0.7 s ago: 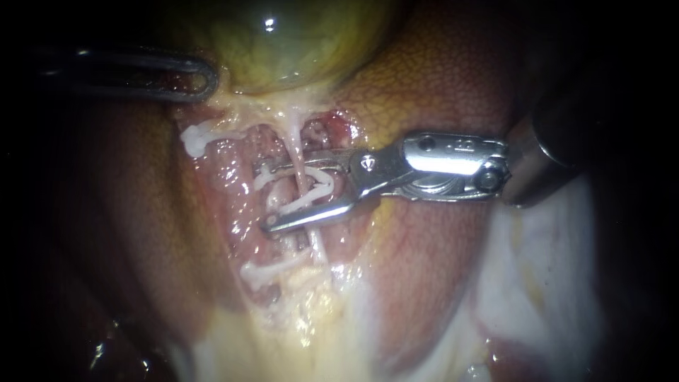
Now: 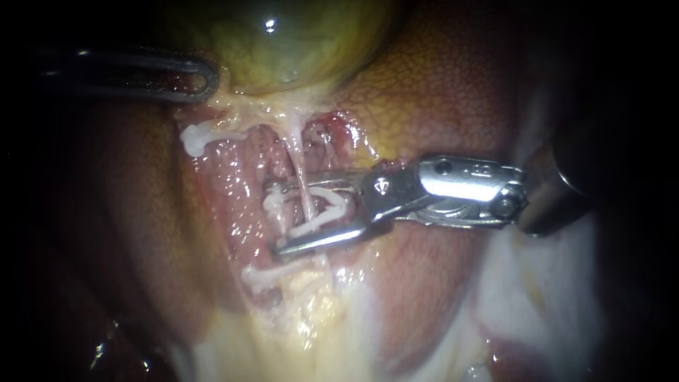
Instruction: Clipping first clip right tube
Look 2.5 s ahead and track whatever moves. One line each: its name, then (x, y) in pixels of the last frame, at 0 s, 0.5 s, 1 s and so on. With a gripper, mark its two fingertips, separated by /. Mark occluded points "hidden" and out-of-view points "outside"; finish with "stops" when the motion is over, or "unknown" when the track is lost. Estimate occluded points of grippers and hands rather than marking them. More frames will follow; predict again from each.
white surgical clip: (304, 212) (306, 245) (307, 268) (308, 281) (307, 279) (303, 264)
right gripper: (274, 251)/(264, 185) (276, 287)/(267, 221) (280, 311)/(266, 245) (285, 323)/(265, 262) (278, 317)/(262, 266) (263, 289)/(257, 271)

